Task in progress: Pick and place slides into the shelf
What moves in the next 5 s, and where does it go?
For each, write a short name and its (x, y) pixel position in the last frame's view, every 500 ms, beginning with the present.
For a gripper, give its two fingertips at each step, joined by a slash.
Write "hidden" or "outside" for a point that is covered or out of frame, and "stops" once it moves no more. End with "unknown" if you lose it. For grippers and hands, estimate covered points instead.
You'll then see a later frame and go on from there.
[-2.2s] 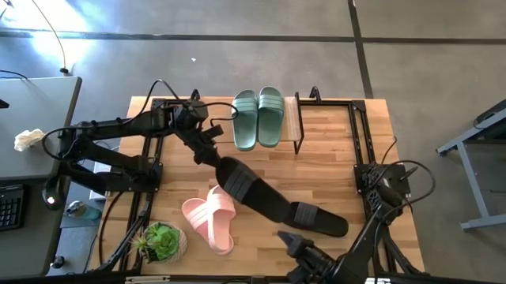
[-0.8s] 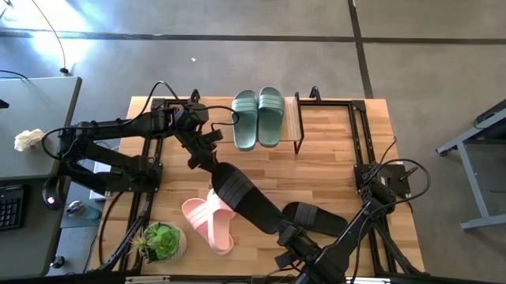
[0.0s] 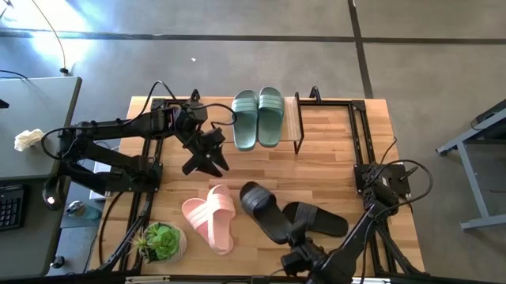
black slide sandal: (266, 212) (270, 184) (267, 169) (258, 159) (253, 152) stops
robot's left gripper: (228, 169)/(223, 176) (222, 190)/(214, 197) (213, 215)/(204, 222) (209, 224)/(200, 232) (210, 223)/(200, 232) (210, 223)/(200, 232) (210, 223)/(200, 231) (215, 217)/(207, 226) stops
robot's right gripper: (283, 231)/(283, 229) (280, 203)/(280, 201) (275, 183)/(275, 181) (261, 171)/(261, 169) (257, 171)/(258, 166) (255, 184)/(255, 175) (256, 190)/(256, 180) (275, 212)/(274, 202) (309, 234)/(308, 224) (316, 227)/(314, 219) (315, 227)/(314, 219)

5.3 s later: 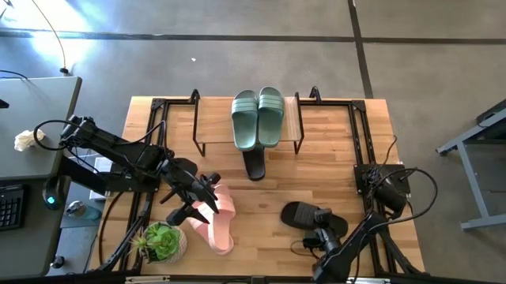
black slide sandal: (315, 219) (308, 220) (300, 208) (289, 193) (283, 178) (280, 171) stops
robot's left gripper: (218, 214)/(210, 224) (218, 214)/(210, 224) (218, 214)/(210, 224) (218, 213)/(211, 223) (219, 216)/(213, 226) (214, 226)/(206, 236) stops
robot's right gripper: (317, 217)/(316, 210) (305, 216)/(305, 211) (299, 199)/(299, 199) (292, 183)/(292, 183) (287, 166)/(287, 166) (284, 157)/(285, 156) (283, 159)/(285, 154) (285, 162)/(287, 158) (289, 171)/(291, 167) (298, 211)/(299, 207) (295, 257)/(295, 256)

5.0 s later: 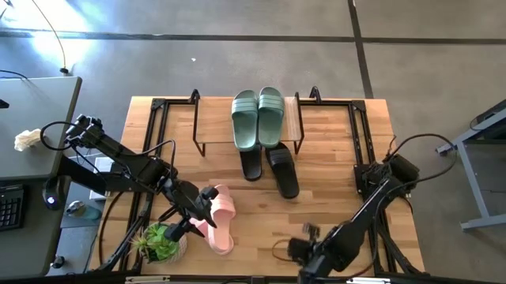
black slide sandal: (281, 170) (281, 170) (281, 168) (282, 161) (281, 154) stops
robot's left gripper: (213, 228)/(205, 237) (213, 227)/(205, 237) (214, 226)/(207, 236) (214, 225)/(207, 235) (217, 222)/(210, 232) (225, 203)/(223, 213) (231, 182)/(232, 191) (233, 171)/(236, 176) (235, 179)/(236, 182) (237, 178)/(238, 182) (238, 176)/(240, 179)
robot's right gripper: (295, 257)/(295, 256) (290, 219)/(290, 219) (286, 202)/(286, 202) (281, 183)/(281, 183) (274, 171)/(274, 171) (264, 174)/(264, 174) (287, 184)/(287, 184) (300, 188)/(300, 188) (268, 208)/(268, 208) (251, 216)/(252, 209) (241, 215)/(243, 206)

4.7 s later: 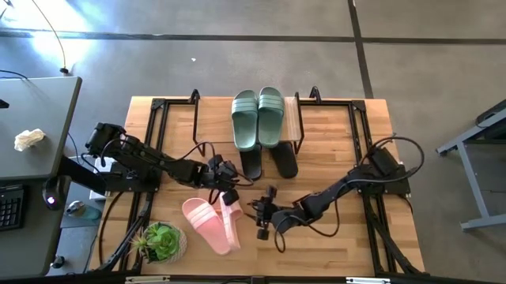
pink slide sandal: (230, 219) (230, 219) (233, 216) (235, 210) (234, 195) (228, 185) (227, 183) (227, 182) (223, 186) stops
robot's left gripper: (238, 176)/(240, 180) (238, 176)/(240, 179) (239, 180)/(240, 183) (230, 180)/(231, 183) (224, 177)/(225, 181) (220, 175)/(221, 179) (209, 195)/(210, 199) (208, 200)/(208, 204) (207, 199)/(207, 203) (207, 197)/(208, 201) (213, 195)/(214, 199)
robot's right gripper: (246, 213)/(248, 205) (238, 215)/(240, 206) (238, 205)/(238, 204) (239, 198)/(239, 198) (238, 186)/(238, 186) (232, 175)/(232, 175) (227, 170)/(227, 169) (223, 175)/(225, 170) (220, 181)/(221, 175) (222, 183)/(223, 176) (270, 188)/(271, 184)

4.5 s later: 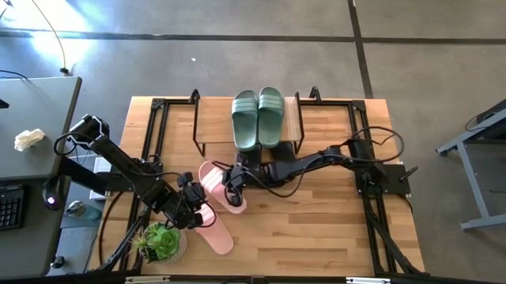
robot's left gripper: (207, 197)/(208, 201) (213, 195)/(214, 199) (219, 208)/(218, 213) (223, 216)/(222, 220) (223, 216)/(223, 220) (224, 215)/(223, 220) (238, 180)/(240, 183) (242, 176)/(242, 177) (239, 167)/(239, 167) (243, 167)/(243, 167) (243, 164)/(243, 164)
robot's right gripper: (222, 183)/(223, 176) (270, 188)/(271, 184) (295, 192)/(295, 191) (302, 174)/(302, 174) (293, 168)/(293, 168) (292, 166)/(292, 166) (291, 174)/(291, 174) (292, 176)/(292, 176) (291, 175)/(291, 175) (285, 178)/(285, 178) (291, 172)/(291, 172)

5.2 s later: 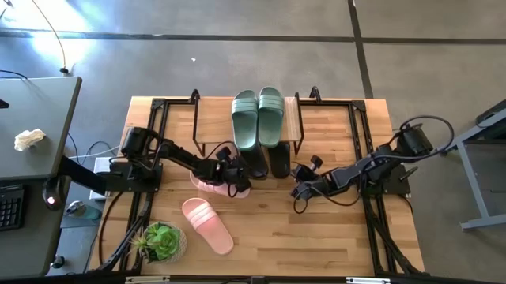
pink slide sandal: (220, 183) (221, 182) (223, 180) (224, 178) (222, 179) (217, 179) (212, 179) stops
robot's left gripper: (242, 162)/(242, 163) (244, 161)/(244, 161) (248, 160)/(248, 161) (251, 162)/(251, 162) (255, 167)/(255, 167) (246, 174)/(246, 174) (245, 183)/(245, 183) (241, 190)/(241, 190) (241, 198)/(241, 198) (246, 206)/(246, 206) (245, 215)/(245, 215)
robot's right gripper: (292, 171)/(292, 171) (288, 172)/(288, 172) (286, 173)/(286, 173) (286, 175)/(286, 175) (289, 175)/(289, 175) (289, 175)/(289, 175) (283, 175)/(283, 175) (285, 188)/(285, 188) (271, 192)/(271, 189) (269, 187)/(269, 179) (266, 183)/(266, 176)

